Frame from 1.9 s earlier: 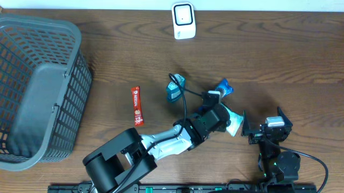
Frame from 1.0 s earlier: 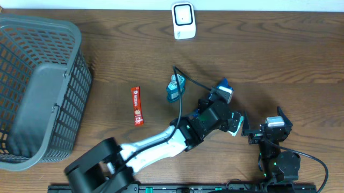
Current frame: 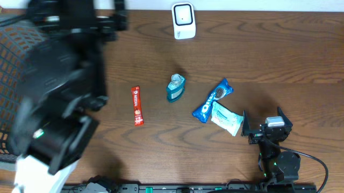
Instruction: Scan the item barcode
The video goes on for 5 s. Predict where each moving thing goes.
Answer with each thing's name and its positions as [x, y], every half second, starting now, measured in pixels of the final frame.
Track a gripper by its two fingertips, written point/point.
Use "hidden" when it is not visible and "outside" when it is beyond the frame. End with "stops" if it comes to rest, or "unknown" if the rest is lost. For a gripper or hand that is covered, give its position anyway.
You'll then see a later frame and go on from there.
pale mint wipes packet: [227, 118] [227, 118] [227, 118] [227, 118] [227, 118] [227, 118] [227, 118] [227, 118] [227, 118] [227, 120] [225, 125]
robot's left gripper: outside outside outside/[9, 26] outside outside outside outside stops
robot's right gripper: [245, 111]/[276, 108] [245, 111]/[276, 108] [247, 109]/[278, 106] [234, 112]/[262, 103] [232, 89]/[259, 83] [226, 75]/[248, 75] [209, 89]/[230, 99] [212, 111]/[239, 111] [208, 125]/[232, 116] [216, 125]/[230, 118] [229, 122]/[229, 122]

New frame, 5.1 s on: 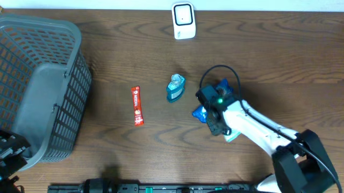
pale mint wipes packet: [225, 126] [210, 129] [197, 122] [192, 106] [192, 104] [191, 92] [195, 74] [207, 46] [210, 27] hidden hidden
robot's left gripper: outside outside outside outside outside outside outside [15, 151]/[75, 155] [35, 136]/[87, 141] [50, 121]/[95, 125] [58, 113]/[100, 117]
robot's right gripper: [224, 125]/[224, 125] [210, 138]/[211, 138] [195, 116]/[195, 116] [191, 103]/[191, 103] [191, 102]/[191, 102] [190, 98]/[190, 99] [193, 61]/[193, 61] [207, 51]/[207, 50] [209, 27]/[209, 27] [196, 25]/[197, 25] [184, 14]/[184, 13]

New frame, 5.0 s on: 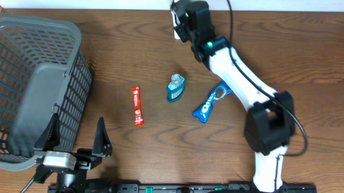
pale mint wipes packet: hidden hidden hidden hidden [303, 48] [318, 66] [327, 85] [335, 104] [340, 114] stops
robot's left gripper: [58, 113]/[100, 117] [58, 113]/[100, 117] [60, 113]/[101, 117] [69, 112]/[108, 119] [83, 100]/[115, 105] [88, 103]/[113, 103] [92, 107]/[115, 104] [92, 107]/[115, 104] [93, 107]/[115, 105] [92, 112]/[114, 107] [104, 107]/[132, 116]
robot's right gripper: [183, 12]/[183, 12] [177, 11]/[178, 11] [182, 16]/[182, 16] [227, 33]/[227, 33] [296, 38]/[297, 38] [327, 65]/[327, 66] [339, 99]/[339, 99] outside [332, 68]/outside [296, 34]/[322, 52] [270, 33]/[298, 46]

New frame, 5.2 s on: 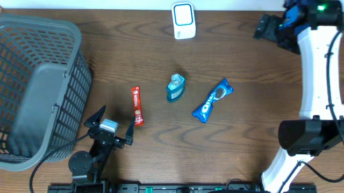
robot's left gripper: [106, 107]/[133, 117] [99, 108]/[127, 112] [98, 108]/[125, 111] [106, 108]/[132, 114] stops
robot's right gripper: [256, 35]/[284, 45] [228, 46]/[258, 51] [224, 51]/[254, 56] [209, 56]/[238, 61] [202, 59]/[231, 68] [189, 72]/[217, 85] [180, 79]/[206, 69] [190, 94]/[191, 67] [188, 91]/[180, 65] [181, 92]/[172, 67] [178, 93]/[169, 70]

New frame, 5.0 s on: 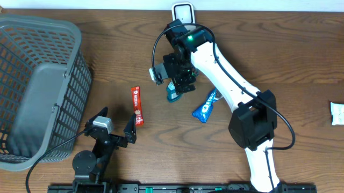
teal mouthwash bottle: [175, 88] [175, 88] [174, 87] [173, 86] [173, 84] [174, 81] [179, 80] [184, 79] [187, 63] [200, 38] [209, 16]
robot's right gripper: [178, 93]/[169, 70] [176, 89]/[172, 74] [176, 92]/[171, 78] [172, 89]/[171, 81] [171, 88]/[172, 81] [168, 78]/[171, 71] [175, 69]/[180, 65] [187, 70]/[192, 68] [186, 58]/[190, 55] [201, 39]/[208, 35] [213, 1]/outside

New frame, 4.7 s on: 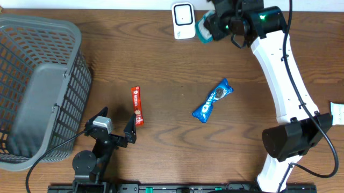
teal mouthwash bottle: [208, 27] [210, 8] hidden [198, 1] [189, 5] [191, 5] [203, 7] hidden hidden hidden hidden
robot's right gripper: [207, 21]/[215, 17] outside outside [191, 1]/outside [180, 9]/[185, 4] [185, 8]/[189, 2] [195, 8]/[198, 3] [243, 24]/[247, 19] [301, 62]/[308, 59] [338, 82]/outside [329, 75]/outside

